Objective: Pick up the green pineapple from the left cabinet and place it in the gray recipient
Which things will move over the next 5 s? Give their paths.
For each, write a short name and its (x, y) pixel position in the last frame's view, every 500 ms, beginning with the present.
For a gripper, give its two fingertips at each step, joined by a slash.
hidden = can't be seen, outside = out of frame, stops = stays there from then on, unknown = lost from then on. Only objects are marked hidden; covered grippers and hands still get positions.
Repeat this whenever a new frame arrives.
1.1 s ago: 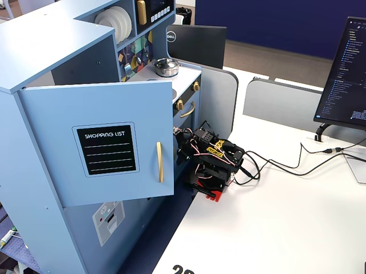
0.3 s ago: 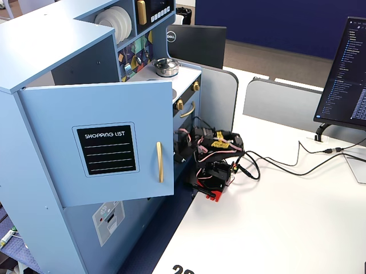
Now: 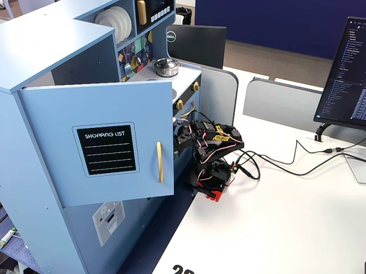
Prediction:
black robot gripper: (156, 145)/(160, 160) (144, 137)/(148, 155) (133, 141)/(137, 158) (126, 147)/(131, 163) (121, 157)/(125, 168) (121, 161)/(124, 168) (143, 131)/(144, 139) (155, 74)/(151, 81) (150, 75)/(146, 85) (143, 80)/(141, 94) (144, 82)/(141, 98)

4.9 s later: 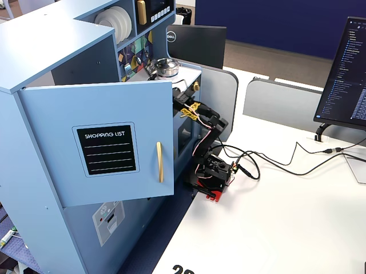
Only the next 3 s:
black robot gripper: (141, 79)/(138, 96) (159, 106)/(158, 120) (161, 151)/(164, 156) (174, 164)/(176, 166) stops

